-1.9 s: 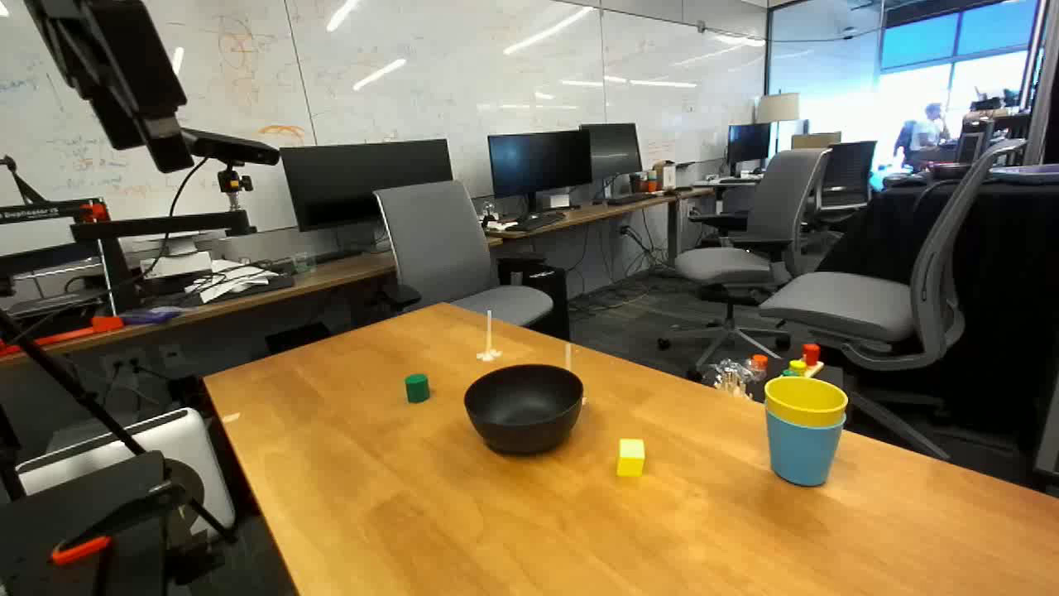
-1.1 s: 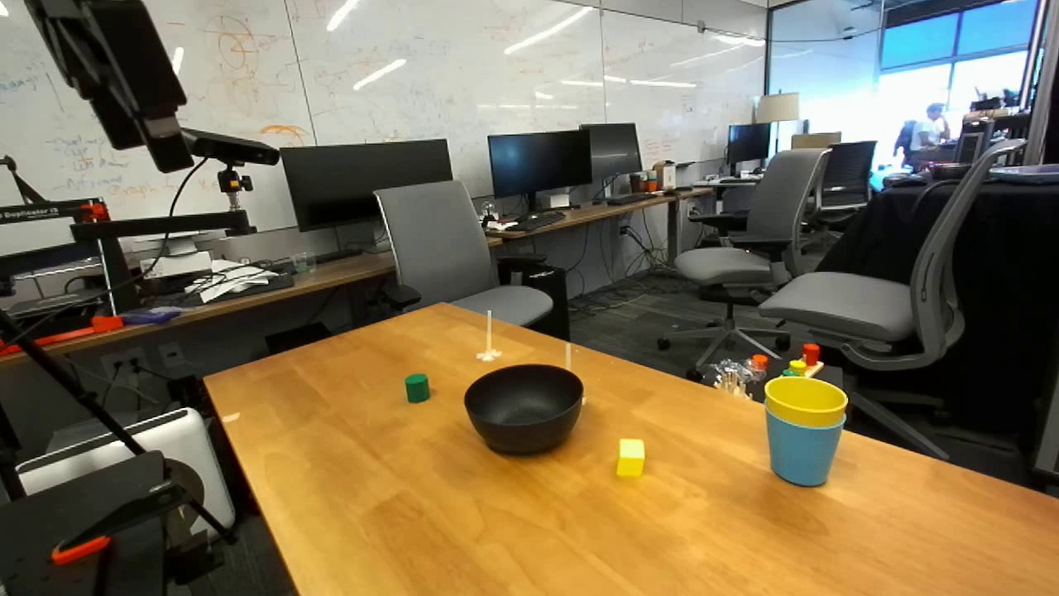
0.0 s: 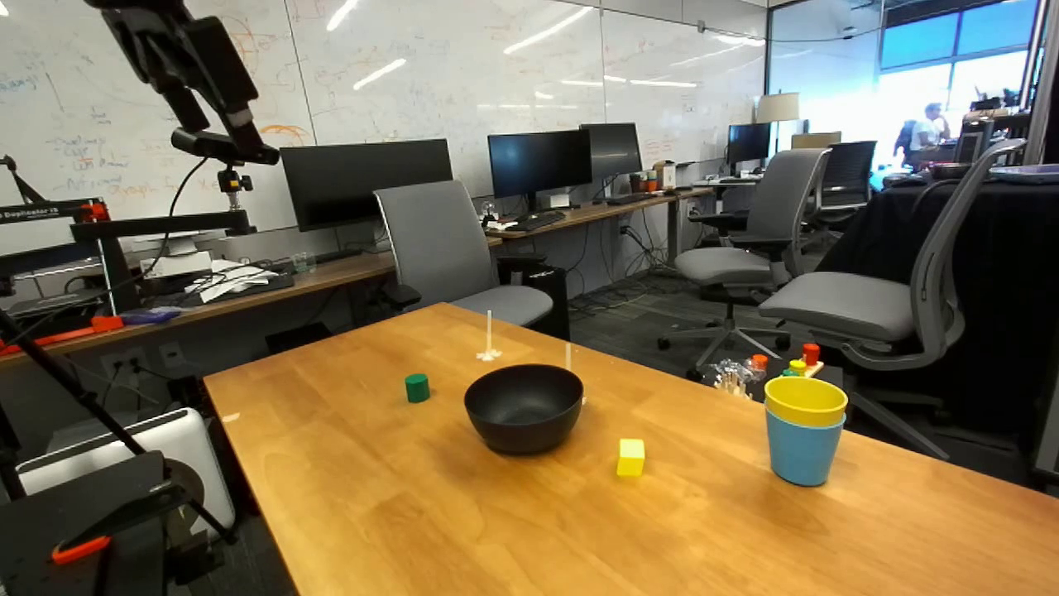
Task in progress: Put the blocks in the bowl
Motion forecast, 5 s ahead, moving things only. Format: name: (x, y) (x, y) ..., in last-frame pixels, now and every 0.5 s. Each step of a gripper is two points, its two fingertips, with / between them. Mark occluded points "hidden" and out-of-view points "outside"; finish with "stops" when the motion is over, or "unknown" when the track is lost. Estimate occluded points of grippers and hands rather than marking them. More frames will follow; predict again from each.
gripper: (252, 149)/(204, 133) (328, 189)/(284, 173) (353, 267)/(319, 247) (333, 327)/(304, 303) (334, 333)/(306, 308) (334, 333)/(306, 308) (335, 333)/(307, 308) (359, 327)/(329, 306) (380, 342)/(350, 323) (392, 348)/(364, 329) (396, 356)/(369, 338)

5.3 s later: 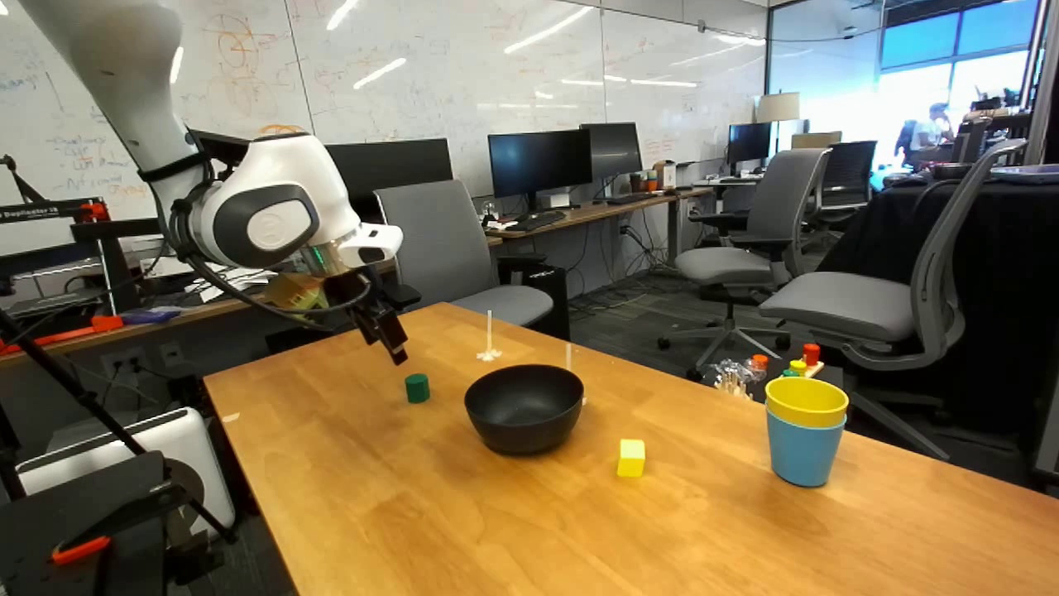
green cylinder block: (417, 387) (417, 387) (417, 387) (417, 387) (418, 388) (426, 383) (453, 348) (484, 336) (513, 346) (509, 371) (512, 395)
gripper: (401, 360)/(375, 343) (417, 373)/(391, 355) (421, 384)/(396, 366) (428, 389)/(404, 371) (426, 393)/(413, 383) (429, 391)/(417, 382) (459, 352)/(447, 344) (501, 323)/(488, 318) (522, 348)/(510, 344) (518, 374)/(506, 366) (523, 402)/(512, 391)

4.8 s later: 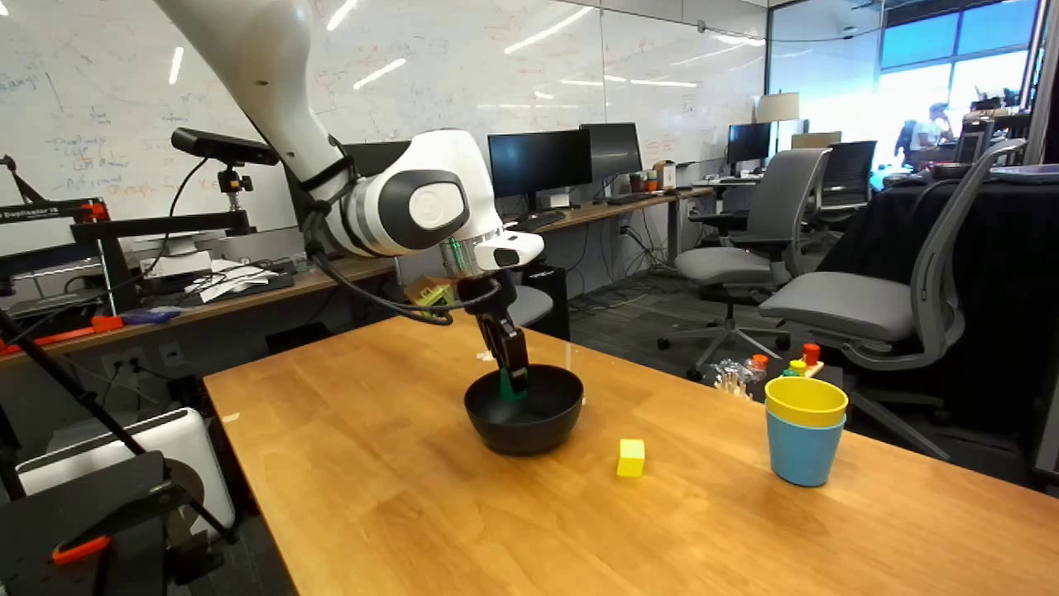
green cylinder block: (513, 384) (511, 412) stops
gripper: (521, 389)/(511, 379) (521, 418)/(511, 406) (521, 418)/(501, 397) (528, 376)/(507, 356) (555, 324)/(533, 305) (609, 323)/(589, 301) (615, 345)/(601, 321) (607, 348)/(595, 324) (604, 356)/(592, 333) (627, 368)/(616, 349) (635, 415)/(625, 392)

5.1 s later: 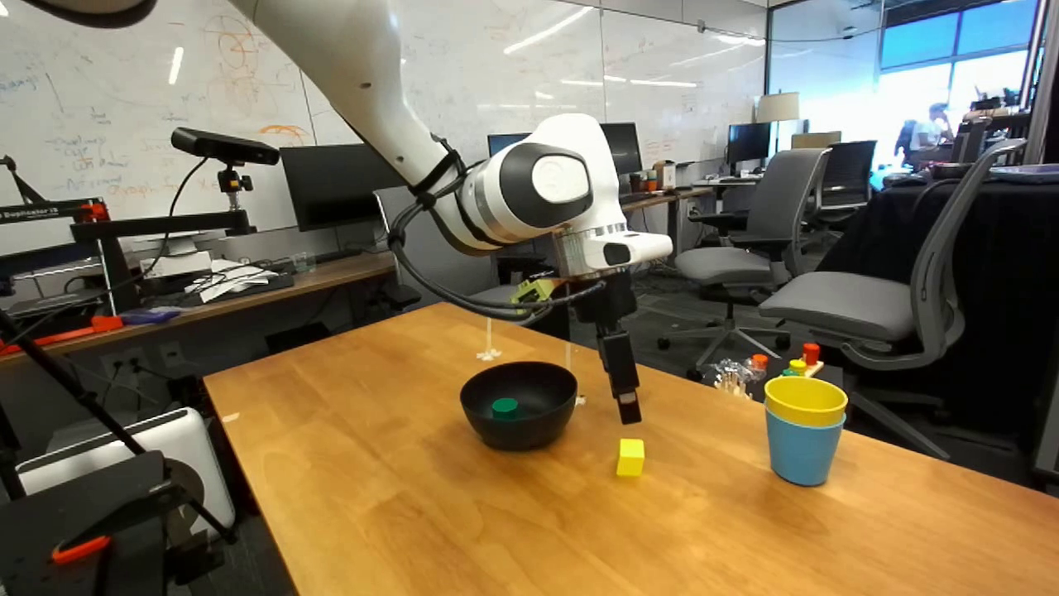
yellow cube block: (630, 457) (630, 457) (630, 457) (630, 457) (635, 460) (632, 436) (624, 392) (573, 346) (541, 387) (510, 434) (514, 438)
gripper: (634, 422)/(624, 399) (633, 439)/(622, 415) (640, 449)/(628, 424) (642, 469)/(631, 442) (644, 470)/(638, 456) (643, 462)/(637, 450) (632, 397)/(626, 387) (583, 342)/(574, 335) (535, 396)/(526, 388) (514, 443)/(504, 434) (520, 428)/(498, 410)

